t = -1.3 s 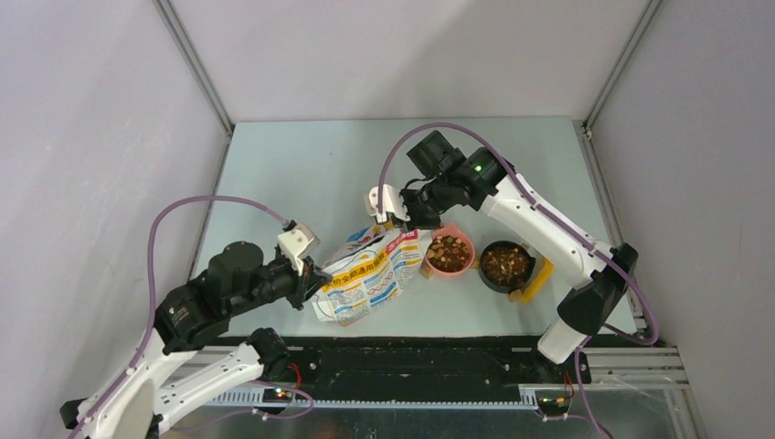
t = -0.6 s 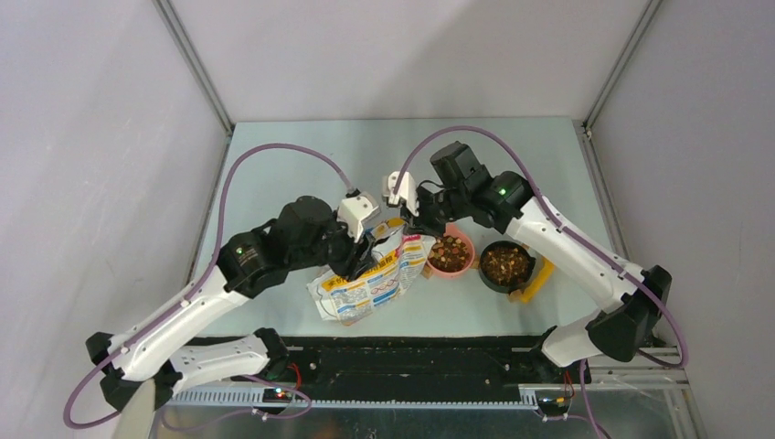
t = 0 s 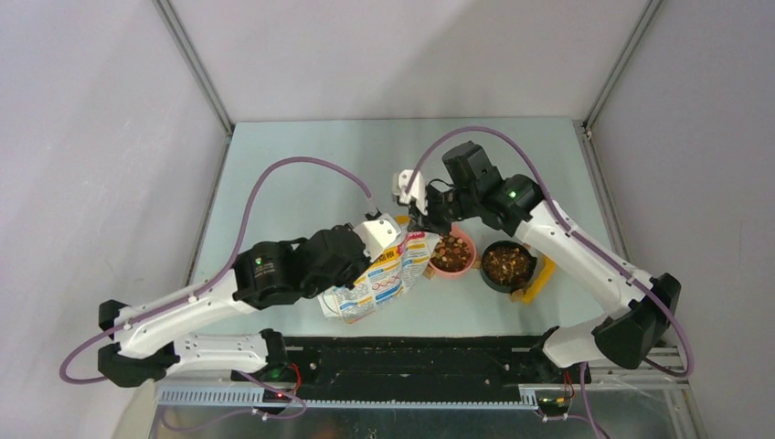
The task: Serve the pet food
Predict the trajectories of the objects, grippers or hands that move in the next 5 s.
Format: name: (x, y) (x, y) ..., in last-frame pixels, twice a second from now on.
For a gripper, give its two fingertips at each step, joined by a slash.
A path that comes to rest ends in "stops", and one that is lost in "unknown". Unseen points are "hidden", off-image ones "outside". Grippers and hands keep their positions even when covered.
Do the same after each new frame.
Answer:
robot's left gripper: (364, 253)/(364, 253) (354, 251)/(354, 251) (353, 252)/(353, 252) (351, 252)/(351, 252) (352, 252)/(352, 252) (351, 252)/(351, 252) (351, 252)/(351, 252) (352, 252)/(352, 252) (351, 252)/(351, 252) (330, 223)/(361, 256) (281, 194)/(323, 198)
robot's right gripper: (411, 225)/(411, 225) (412, 238)/(407, 220) (383, 246)/(377, 229) (372, 243)/(372, 243) (385, 239)/(385, 239) (392, 235)/(392, 235) (404, 230)/(404, 230) (417, 224)/(417, 224) (427, 218)/(427, 218) (434, 237)/(430, 194) (435, 189)/(459, 155)

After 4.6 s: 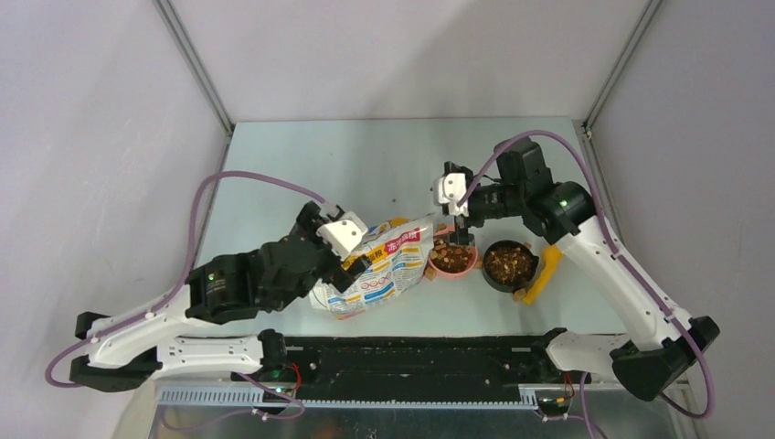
robot's left gripper: (329, 220)/(361, 253) (264, 196)/(305, 189) (250, 220)/(281, 197) (242, 234)/(271, 209) (246, 237)/(274, 213) (250, 234)/(277, 211) (259, 231)/(286, 211) (263, 228)/(290, 209) (265, 227)/(293, 209) (270, 226)/(297, 209) (283, 219)/(310, 207)
robot's right gripper: (434, 234)/(432, 190) (458, 169)/(490, 151) (551, 193)/(581, 216) (569, 226)/(598, 254) (570, 228)/(600, 256) (568, 227)/(598, 254) (562, 224)/(592, 249) (559, 222)/(589, 246) (562, 223)/(591, 246) (559, 223)/(589, 245) (552, 222)/(582, 242)

